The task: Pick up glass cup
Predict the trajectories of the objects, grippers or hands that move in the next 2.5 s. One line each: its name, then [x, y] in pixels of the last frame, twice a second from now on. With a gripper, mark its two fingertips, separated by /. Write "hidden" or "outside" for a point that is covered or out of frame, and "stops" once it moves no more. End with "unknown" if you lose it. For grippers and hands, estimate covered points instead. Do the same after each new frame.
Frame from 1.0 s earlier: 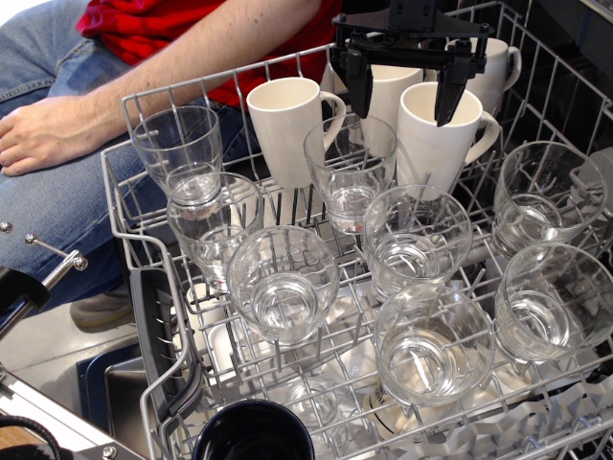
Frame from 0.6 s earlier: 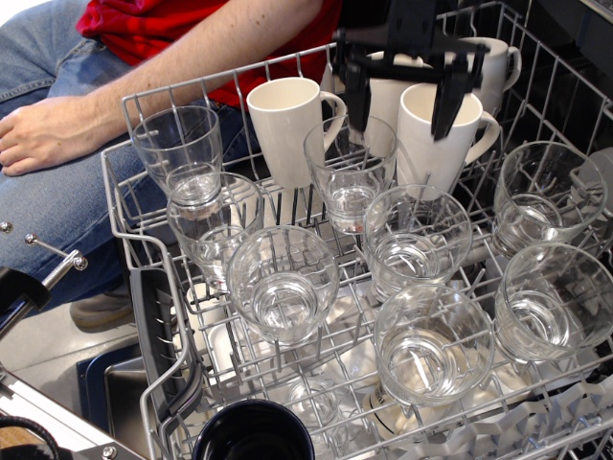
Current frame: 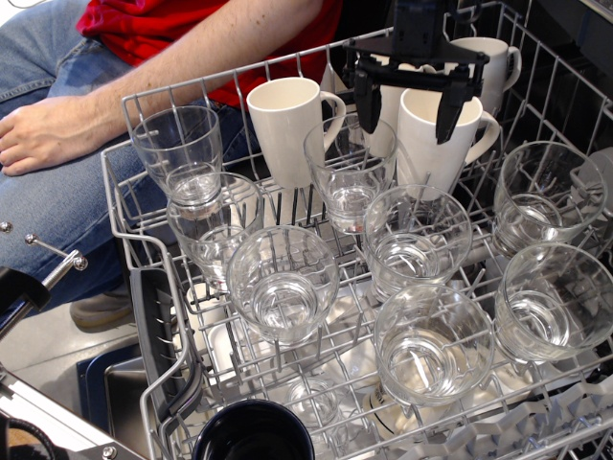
clear glass cup: [416, 241] [416, 241] [416, 241] [415, 241] [422, 239] [440, 236]
black robot gripper: [369, 133]/[442, 144] [367, 168]/[432, 180] [365, 190]/[425, 204] [365, 213]/[419, 227] [374, 221]/[410, 230] [384, 233]/[402, 234]

